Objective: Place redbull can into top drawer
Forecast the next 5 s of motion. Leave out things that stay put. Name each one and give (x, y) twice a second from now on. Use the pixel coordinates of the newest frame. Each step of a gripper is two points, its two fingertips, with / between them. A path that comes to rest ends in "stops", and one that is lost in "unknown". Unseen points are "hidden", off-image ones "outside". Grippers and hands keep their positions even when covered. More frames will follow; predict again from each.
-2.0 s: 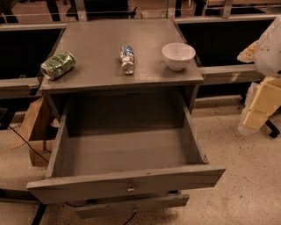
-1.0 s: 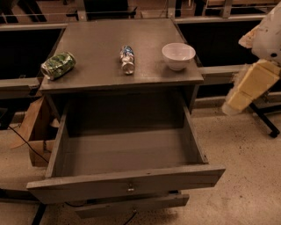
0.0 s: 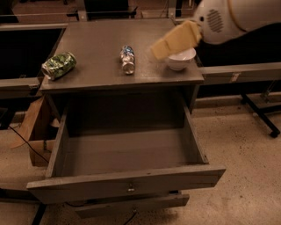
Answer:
robot gripper: (149, 56)/(200, 15) (142, 46)/(197, 13) (134, 36)/(193, 10) (104, 33)/(164, 14) (77, 33)/(137, 19) (73, 41)/(129, 29) (72, 48)/(126, 38) (73, 48)/(128, 40) (75, 49)/(131, 43) (90, 55)/(143, 52) (97, 60)/(148, 60)

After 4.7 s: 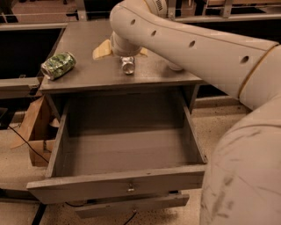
silver and blue Red Bull can: (127, 60) (127, 60) (127, 60) (127, 59) (127, 59) (127, 56) (126, 49) (125, 46) (124, 49) (123, 53) (123, 67)
robot gripper: (94, 57)/(147, 55) (99, 61)/(148, 62) (109, 64)/(147, 65) (118, 65)/(144, 65) (119, 65)/(141, 64) (119, 62)/(139, 60) (118, 56)/(137, 53) (117, 54)/(136, 48) (118, 58)/(135, 50) (117, 62)/(134, 53) (117, 77)/(133, 67)

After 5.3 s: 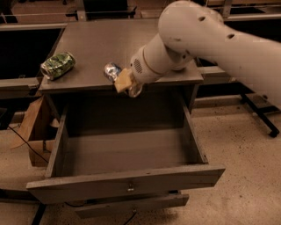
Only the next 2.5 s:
silver and blue Red Bull can: (123, 80) (120, 100) (117, 115) (114, 126) (112, 131) (112, 133)
robot gripper: (118, 90)/(132, 80) (115, 109)/(128, 99) (112, 123)/(124, 114) (108, 133)/(121, 125) (106, 138)/(120, 130) (105, 139)/(120, 132)

